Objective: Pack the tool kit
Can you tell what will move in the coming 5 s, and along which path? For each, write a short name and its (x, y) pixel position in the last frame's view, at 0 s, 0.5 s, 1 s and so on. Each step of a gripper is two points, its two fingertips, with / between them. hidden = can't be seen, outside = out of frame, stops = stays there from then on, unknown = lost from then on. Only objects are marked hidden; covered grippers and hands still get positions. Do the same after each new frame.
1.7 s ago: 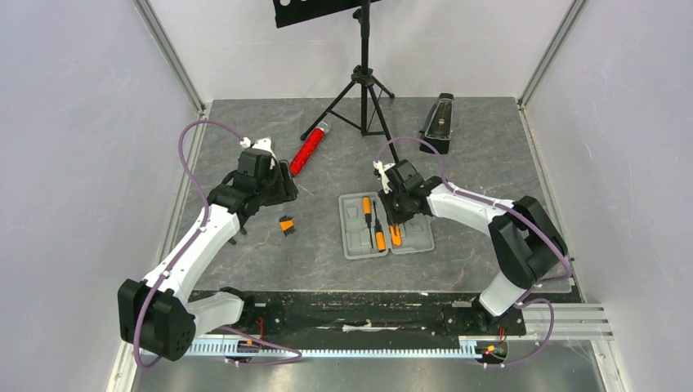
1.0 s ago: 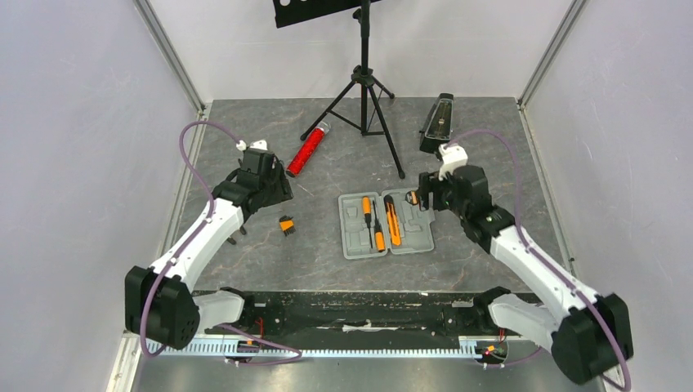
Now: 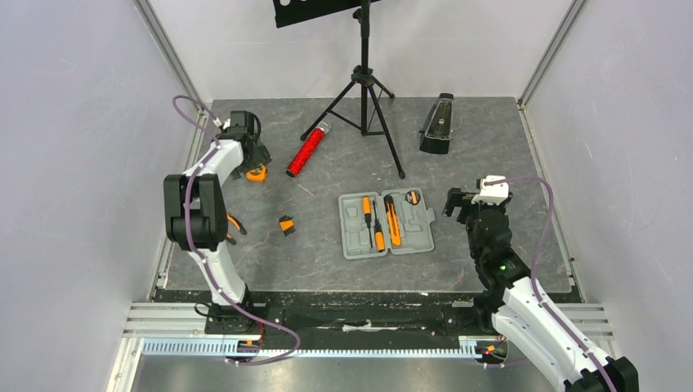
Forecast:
orange tape measure: (257, 172) (257, 172) (259, 186) (270, 203) (277, 209) (277, 209) (288, 202) (309, 188) hidden hidden (414, 238)
robot's left gripper: (242, 175)/(263, 165) (246, 178)/(268, 171) (252, 185)/(269, 180) (265, 218)/(284, 210) (264, 203)/(287, 197) (266, 207)/(289, 204) (272, 206)/(291, 205) (328, 182)/(344, 194) (391, 211)/(393, 232) (412, 226)/(408, 251) (396, 203)/(400, 231)
robot's right gripper: (450, 190)/(483, 192) (449, 191)/(482, 193) (448, 192)/(481, 193) (447, 192)/(480, 193) (447, 193)/(480, 194) (446, 194)/(479, 194) (446, 194)/(479, 194) (441, 195)/(473, 194) (457, 193)/(491, 197) (458, 200)/(492, 203) (436, 202)/(467, 194)

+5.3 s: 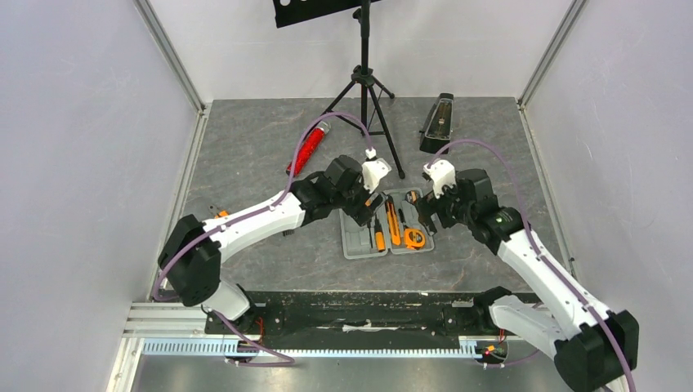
orange tape measure: (414, 238) (414, 238) (414, 238) (414, 238) (414, 238) (419, 235) (427, 228) hidden (456, 227) stops
robot's left gripper: (357, 193)/(375, 213) (347, 215)/(366, 227) (329, 217)/(350, 227) (323, 205)/(345, 214) (287, 169)/(313, 178) (274, 171)/(301, 178) stops
robot's right gripper: (419, 219)/(442, 201) (410, 241)/(426, 221) (406, 248)/(419, 227) (404, 248)/(416, 228) (405, 248)/(415, 231) (404, 233)/(408, 229) (423, 211)/(428, 208) (457, 214)/(462, 212) (444, 223)/(456, 218) (442, 215)/(468, 211) (450, 223)/(472, 225)

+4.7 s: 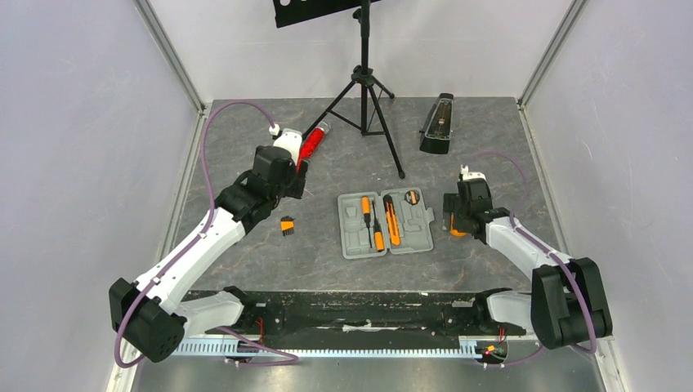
orange tape measure: (458, 227) (459, 228) (459, 228) (437, 225) (421, 232) (419, 240) stops
robot's left gripper: (271, 172)/(297, 178) (271, 172)/(297, 178) (271, 172)/(297, 178) (269, 172)/(295, 178) (269, 171)/(295, 178) (269, 171)/(295, 178) (269, 172)/(295, 178) (269, 172)/(296, 179) (276, 174)/(302, 181) (318, 185)/(338, 192) (339, 202)/(357, 209)
robot's right gripper: (448, 222)/(473, 223) (450, 221)/(472, 224) (451, 221)/(469, 223) (434, 212)/(453, 211) (411, 236)/(428, 233) (411, 234)/(428, 232) (410, 234)/(427, 231) (410, 235)/(427, 233) (411, 237)/(433, 233) (419, 234)/(426, 232) (416, 236)/(420, 235)

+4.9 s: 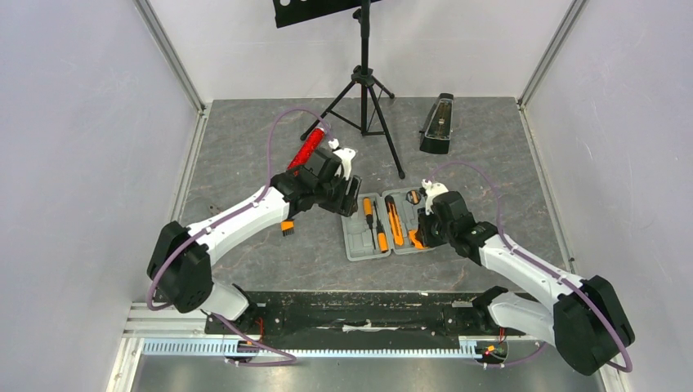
robot's left gripper: (337, 200)/(356, 208) (345, 208)/(361, 214) (354, 221)/(362, 225) (350, 222)/(358, 225) (348, 220)/(355, 223) (342, 221)/(349, 224) (341, 221)/(348, 224) (341, 221)/(348, 223) stops
robot's right gripper: (416, 236)/(420, 235) (414, 232)/(420, 230) (418, 240)/(420, 239) (420, 243)/(421, 242) (428, 256)/(428, 256) (425, 220)/(428, 219) (424, 238)/(427, 237) (425, 236)/(428, 235) (415, 233)/(418, 232) (416, 238)/(418, 237) (414, 229)/(418, 227)

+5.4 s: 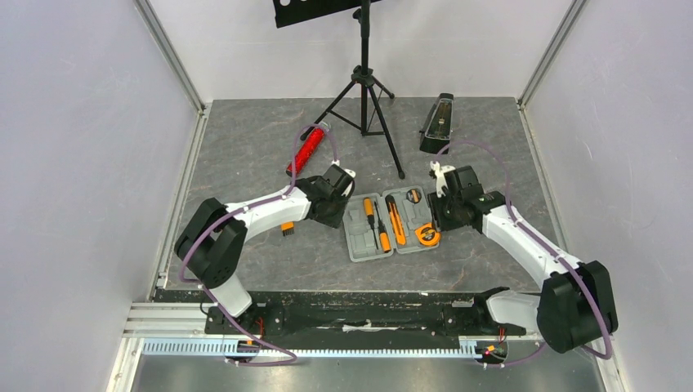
orange tape measure: (428, 235) (417, 237) stops
robot's left gripper: (330, 221)/(337, 224) (325, 217)/(333, 220) (328, 207)/(337, 210) (370, 208)/(379, 212) (396, 216)/(401, 218) (401, 214)/(406, 216) (385, 212)/(391, 213) (394, 220)/(400, 222) stops
robot's right gripper: (432, 225)/(441, 223) (424, 238)/(428, 237) (422, 227)/(429, 225) (422, 230)/(425, 230) (420, 235)/(423, 235) (420, 231)/(429, 229) (424, 225)/(435, 225) (426, 212)/(437, 213) (423, 217)/(435, 220) (420, 214)/(430, 218) (422, 210)/(425, 212)

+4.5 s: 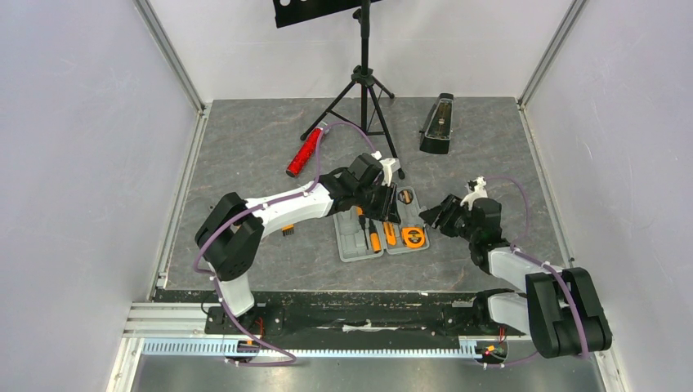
robot's left gripper: (394, 220)/(400, 222) (394, 220)/(400, 222) (395, 220)/(400, 221) (394, 220)/(400, 221) (393, 220)/(398, 221) (392, 219)/(398, 221) (383, 215)/(389, 216) (383, 215)/(389, 216) (389, 217)/(394, 218) (409, 226)/(412, 227) (404, 237)/(404, 237)
robot's right gripper: (420, 213)/(429, 217) (422, 210)/(425, 211) (423, 212)/(427, 213) (426, 202)/(431, 202) (422, 203)/(425, 203) (416, 204)/(416, 204) (399, 223)/(400, 223) (397, 222)/(402, 221) (400, 212)/(407, 209) (415, 228)/(418, 228) (417, 233)/(420, 232)

